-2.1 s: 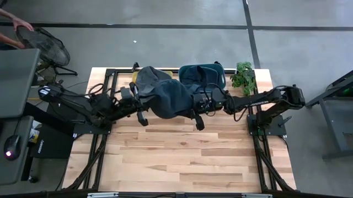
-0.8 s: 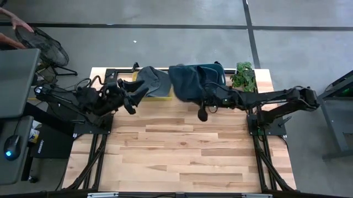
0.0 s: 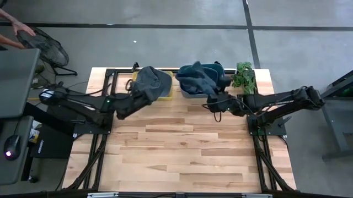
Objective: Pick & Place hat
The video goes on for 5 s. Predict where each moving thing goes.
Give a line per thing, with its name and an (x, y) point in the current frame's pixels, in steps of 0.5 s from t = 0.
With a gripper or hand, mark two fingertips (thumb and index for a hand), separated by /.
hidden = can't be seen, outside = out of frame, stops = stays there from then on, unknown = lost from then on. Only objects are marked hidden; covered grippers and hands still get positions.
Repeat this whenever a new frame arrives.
black floor fan: (45, 49) (43, 50) (41, 51) (41, 51) (41, 51) (41, 51) (41, 51) (41, 51) (41, 51) (41, 50) (40, 44)
hand on the left: (24, 46)/(26, 51) (20, 47)/(22, 51) (18, 47)/(20, 52) (18, 47)/(20, 52) (18, 47)/(19, 52) (18, 47)/(20, 52) (19, 47)/(21, 52) (22, 48)/(24, 53) (26, 49)/(28, 55) (28, 50)/(31, 55) (30, 45)/(35, 49)
hand on the right: (16, 35)/(33, 36) (14, 36)/(31, 37) (13, 36)/(30, 38) (37, 37)/(50, 38) (53, 37)/(62, 38) (31, 35)/(44, 37) (14, 34)/(29, 35) (16, 31)/(30, 31) (18, 28)/(32, 28) (21, 24)/(34, 25) (23, 17)/(37, 19)
robot's left gripper: (162, 88)/(165, 86) (177, 88)/(179, 83) (178, 90)/(181, 86) (177, 89)/(181, 85) (179, 85)/(182, 80) (184, 87)/(187, 82) (184, 86)/(187, 82) (186, 86)/(189, 82) (187, 85)/(188, 83) stops
robot's right gripper: (208, 86)/(208, 86) (210, 84)/(210, 84) (213, 81)/(213, 81) (212, 81)/(212, 81) (211, 82)/(211, 82) (210, 81)/(210, 80) (210, 81)/(210, 81) (208, 81)/(208, 81) (208, 82)/(208, 82) stops

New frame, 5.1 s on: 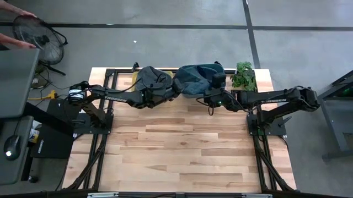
dark blue cap: (192, 80) (189, 79) (191, 76) (192, 72) (192, 66) (191, 66) (191, 67) (190, 66) (189, 62) stops
hand on the right: (23, 15)/(37, 18) (20, 15)/(34, 17) (19, 15)/(33, 17) (18, 15)/(32, 18) (17, 20)/(29, 21) (15, 30)/(22, 29) (13, 41)/(15, 36) (13, 41)/(15, 37) (10, 26)/(13, 35) stops
robot's left gripper: (188, 84)/(188, 84) (189, 78)/(189, 78) (192, 75)/(192, 75) (191, 68)/(191, 68) (191, 61)/(191, 61) (190, 59)/(190, 59) (190, 61)/(190, 61) (190, 60)/(190, 60) (188, 55)/(188, 55) stops
robot's right gripper: (207, 84)/(208, 80) (214, 89)/(218, 81) (212, 102)/(216, 95) (209, 95)/(210, 91) (219, 82)/(214, 81) (216, 83)/(209, 83) (205, 86)/(198, 85) (208, 81)/(199, 79) (205, 82)/(197, 80) (204, 79)/(196, 78) (203, 83)/(195, 82)

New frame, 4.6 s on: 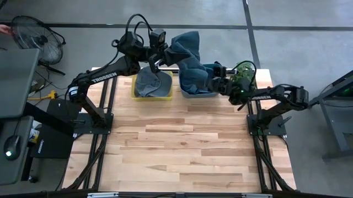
dark blue cap: (190, 62) (189, 62) (189, 61) (193, 61) (193, 62) (192, 61) (191, 59) (191, 58) (193, 60) (195, 69) (197, 72)
robot's left gripper: (189, 55)/(189, 55) (189, 53)/(189, 53) (188, 55)/(188, 55) (193, 57)/(193, 57) (195, 56)/(195, 56) (193, 50)/(193, 50) (193, 51)/(193, 51) (190, 50)/(190, 50) (194, 63)/(194, 63) (194, 65)/(194, 65) (197, 66)/(197, 66)
robot's right gripper: (203, 80)/(195, 79) (204, 85)/(195, 84) (203, 87)/(194, 87) (205, 88)/(195, 89) (206, 89)/(196, 90) (206, 93)/(196, 95) (209, 88)/(198, 89) (209, 81)/(199, 82) (209, 76)/(200, 77) (209, 78)/(199, 79) (206, 82)/(201, 82)

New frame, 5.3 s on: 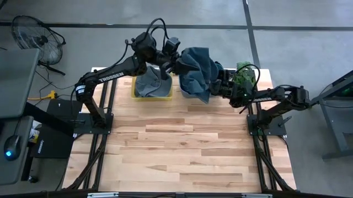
dark blue cap: (197, 73) (197, 73) (191, 71) (186, 68) (187, 63) (204, 69) (201, 73) (199, 78) (201, 76) stops
robot's left gripper: (199, 69)/(198, 69) (199, 64)/(194, 70) (182, 59)/(174, 65) (156, 50)/(149, 58) (149, 65)/(143, 73) (149, 82)/(141, 86) (149, 84)/(140, 89) (151, 96)/(140, 100) (151, 99)/(140, 102) stops
robot's right gripper: (204, 83)/(203, 83) (203, 83)/(202, 83) (199, 80)/(199, 80) (192, 76)/(191, 76) (194, 66)/(194, 66) (207, 68)/(207, 68) (205, 72)/(205, 72) (202, 78)/(202, 78) (206, 78)/(206, 78) (207, 75)/(209, 75) (214, 66)/(218, 66)

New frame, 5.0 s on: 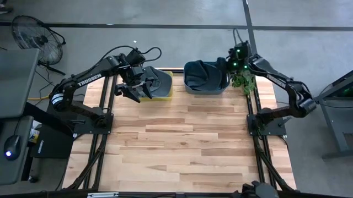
robot's left gripper: (151, 98)/(140, 102) (152, 98)/(140, 102) (152, 98)/(140, 102) (151, 98)/(140, 102) (150, 99)/(139, 103) (146, 106)/(135, 109) (125, 97)/(118, 102) (125, 106)/(123, 108) (126, 95)/(125, 97) (123, 104)/(122, 106) (122, 117)/(120, 118)
robot's right gripper: (214, 66)/(218, 66) (211, 70)/(211, 70) (212, 78)/(212, 78) (214, 76)/(214, 76) (214, 70)/(214, 70) (211, 84)/(211, 84) (208, 104)/(208, 104) (211, 107)/(211, 107) (210, 105)/(210, 105) stops

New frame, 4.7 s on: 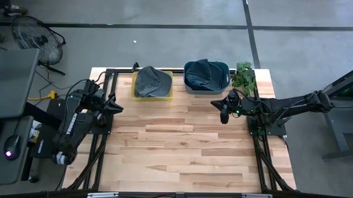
robot's left gripper: (123, 108)/(122, 110) (122, 120)/(121, 121) (106, 136)/(104, 138) (116, 123)/(114, 125) (119, 114)/(118, 117) (120, 110)/(120, 113) (121, 117)/(120, 119) (115, 131)/(113, 133) (118, 126)/(117, 129) (123, 116)/(123, 118) (125, 107)/(125, 110)

